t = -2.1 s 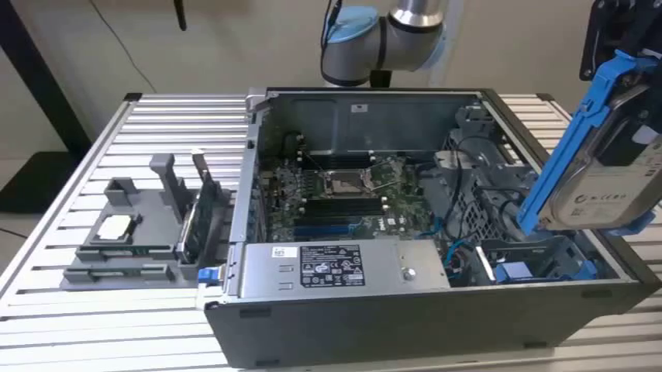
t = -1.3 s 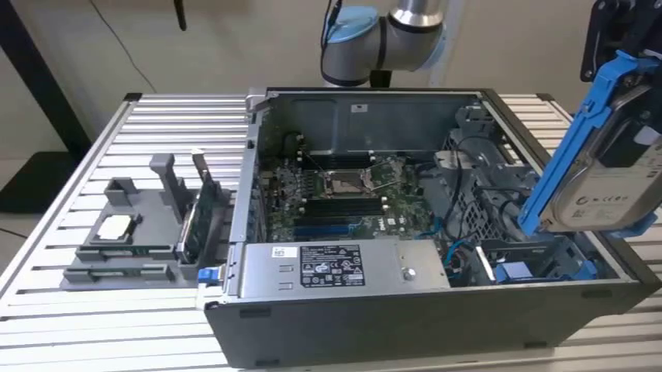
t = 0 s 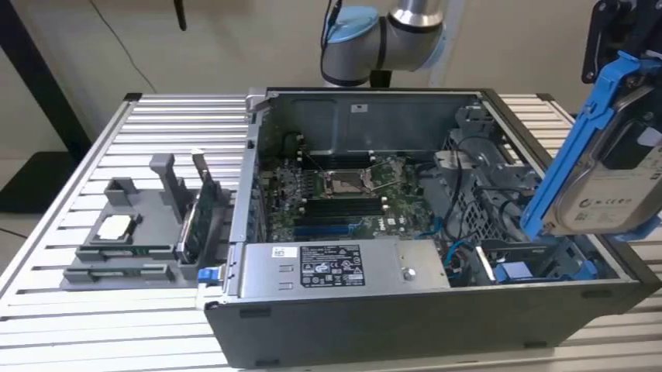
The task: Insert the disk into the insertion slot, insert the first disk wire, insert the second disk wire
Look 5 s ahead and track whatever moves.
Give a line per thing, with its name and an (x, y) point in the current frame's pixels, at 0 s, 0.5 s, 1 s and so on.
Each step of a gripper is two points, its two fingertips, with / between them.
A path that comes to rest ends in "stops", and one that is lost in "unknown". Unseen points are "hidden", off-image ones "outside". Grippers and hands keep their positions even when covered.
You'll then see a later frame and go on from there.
hard disk in blue caddy: (625, 158) (625, 159) (626, 160) (627, 161) (628, 162) (628, 163) (627, 165) (620, 163) (611, 162) (607, 167) (602, 171)
gripper: (593, 149)/(615, 165) (594, 150)/(616, 166) (595, 150)/(617, 166) (596, 151)/(619, 167) (597, 152)/(620, 168) (598, 152)/(621, 168) (595, 154)/(618, 170) (586, 151)/(606, 167) (578, 153)/(597, 169) (571, 159)/(589, 176) (568, 162)/(586, 179)

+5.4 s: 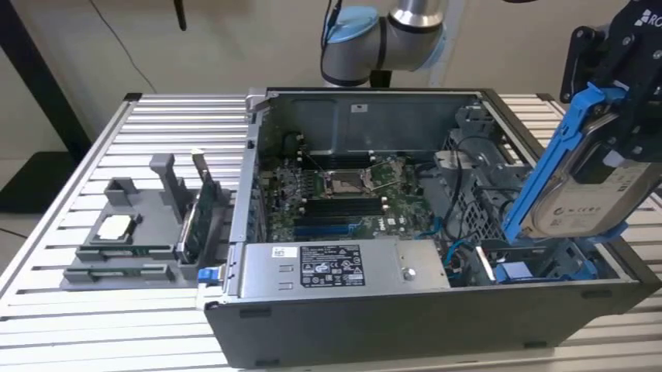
hard disk in blue caddy: (599, 175) (597, 177) (595, 179) (593, 181) (591, 183) (590, 185) (587, 188) (585, 191) (583, 195) (580, 197) (578, 200)
gripper: (568, 163)/(585, 179) (567, 164)/(585, 180) (565, 166)/(582, 182) (563, 168)/(579, 185) (561, 171)/(577, 188) (559, 174)/(575, 190) (557, 176)/(573, 193) (555, 179)/(571, 196) (553, 182)/(569, 199) (551, 184)/(567, 201) (550, 187)/(565, 204)

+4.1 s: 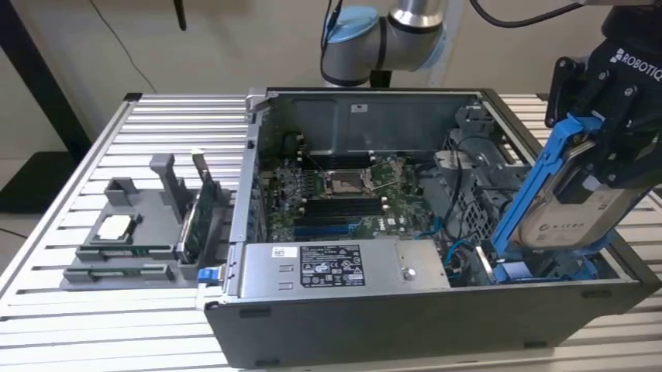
hard disk in blue caddy: (582, 195) (580, 198) (578, 200) (576, 203) (575, 205) (573, 207) (571, 206) (569, 203) (568, 200) (566, 202) (563, 204)
gripper: (553, 182)/(568, 199) (551, 185)/(566, 202) (549, 187)/(564, 204) (548, 190)/(562, 207) (546, 192)/(560, 209) (544, 194)/(559, 212) (544, 194)/(558, 211) (539, 187)/(552, 205) (541, 188)/(554, 205) (538, 190)/(551, 207) (537, 192)/(550, 209)

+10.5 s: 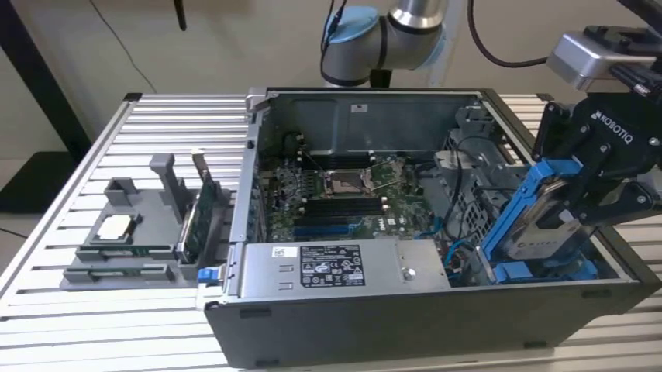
hard disk in blue caddy: (554, 218) (552, 220) (534, 246) (512, 280) stops
gripper: (534, 207)/(546, 224) (532, 208)/(543, 225) (531, 208)/(544, 226) (530, 204)/(546, 227) (530, 201)/(546, 224) (526, 194)/(541, 217) (525, 188)/(539, 211) (529, 184)/(543, 208) (526, 185)/(540, 208) (525, 185)/(539, 208) (525, 188)/(535, 205)

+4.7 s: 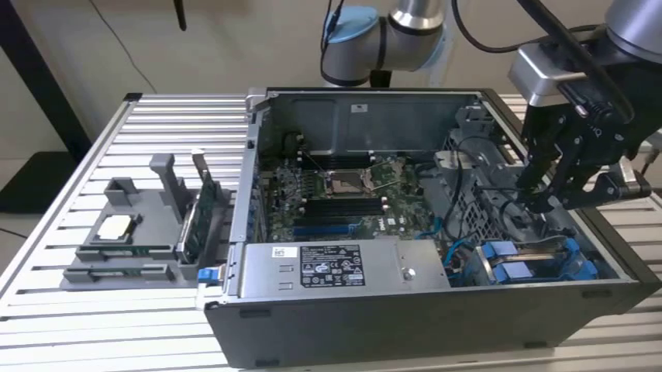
gripper: (526, 185)/(540, 208) (525, 188)/(534, 204) (522, 187)/(531, 203) (524, 191)/(528, 199) (524, 192)/(528, 198) (524, 192)/(528, 199) (524, 192)/(528, 199) (524, 194)/(528, 201) (524, 197)/(528, 204) (526, 200)/(530, 207) (529, 202)/(533, 209)

